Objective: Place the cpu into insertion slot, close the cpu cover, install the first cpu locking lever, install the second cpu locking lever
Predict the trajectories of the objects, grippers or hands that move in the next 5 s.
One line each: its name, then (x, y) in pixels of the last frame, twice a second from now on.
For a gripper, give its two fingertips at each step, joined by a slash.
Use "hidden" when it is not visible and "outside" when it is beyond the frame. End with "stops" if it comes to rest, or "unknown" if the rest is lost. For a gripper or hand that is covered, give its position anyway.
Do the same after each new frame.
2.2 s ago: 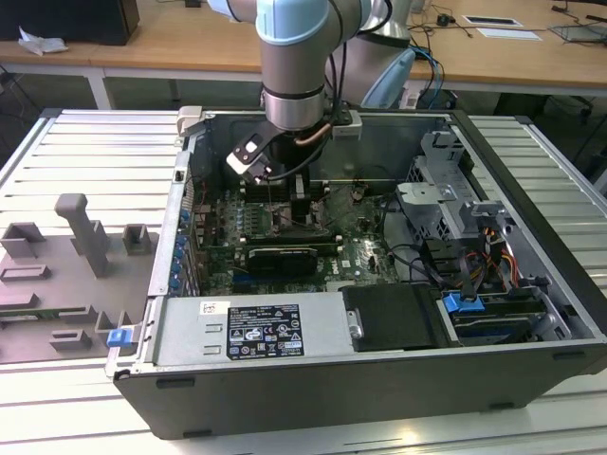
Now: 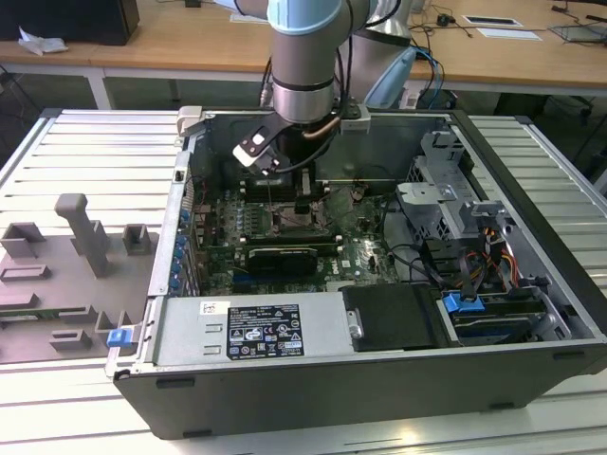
gripper: (302, 214)/(302, 214) (311, 205)/(311, 205) (316, 193)/(316, 192) (329, 192)/(329, 192) (335, 193)/(335, 193) (341, 196)/(341, 196) (349, 196)/(349, 196) (355, 196)/(355, 196) (359, 196)/(359, 196) (362, 198)/(362, 197) (362, 201)/(362, 201)

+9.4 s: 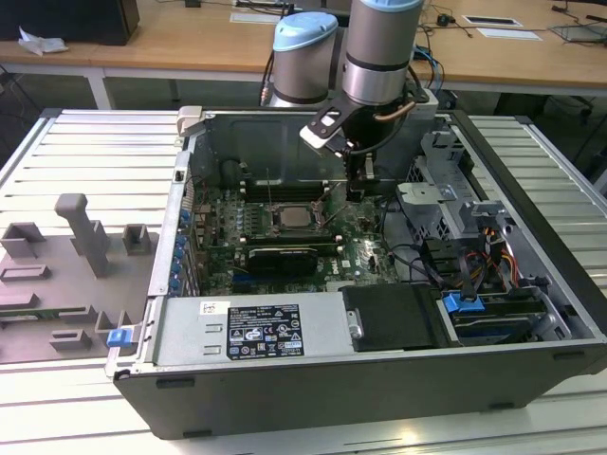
gripper: (352, 201)/(352, 201) (351, 201)/(351, 201) (349, 202)/(349, 201) (347, 202)/(347, 201) (346, 202)/(346, 201) (345, 202)/(345, 201) (345, 202)/(344, 201) (343, 202)/(343, 201) stops

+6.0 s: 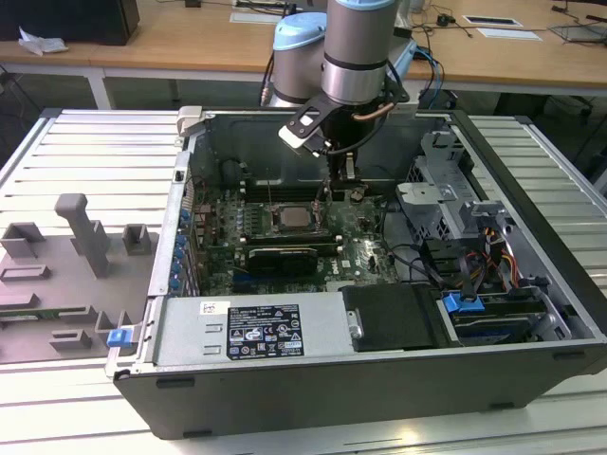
metal CPU socket cover: (321, 199) (312, 205) (304, 211) (297, 215) stops
gripper: (335, 202)/(335, 202) (330, 202)/(330, 202) (323, 203)/(323, 202) (318, 204)/(318, 204) (313, 207)/(313, 207) (306, 208)/(306, 208) (302, 211)/(302, 210) (298, 213)/(298, 213) (288, 218)/(288, 218) stops

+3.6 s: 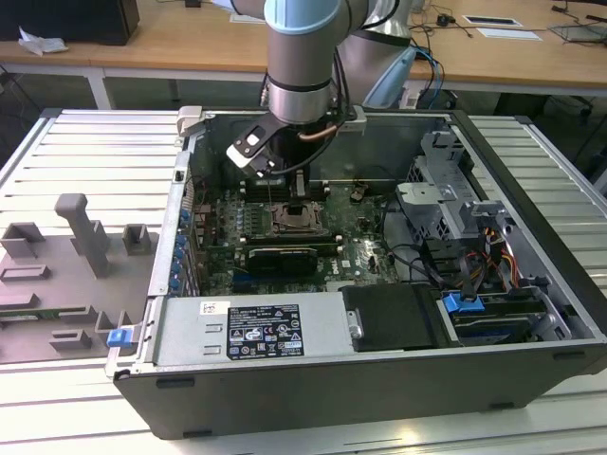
gripper: (295, 215)/(295, 215) (287, 219)/(287, 219) (285, 222)/(285, 221) (287, 220)/(287, 219) (290, 220)/(290, 219) (291, 219)/(291, 219) (292, 210)/(292, 210) (292, 208)/(292, 207) (292, 205)/(292, 204) (292, 202)/(292, 201) (293, 194)/(293, 194)

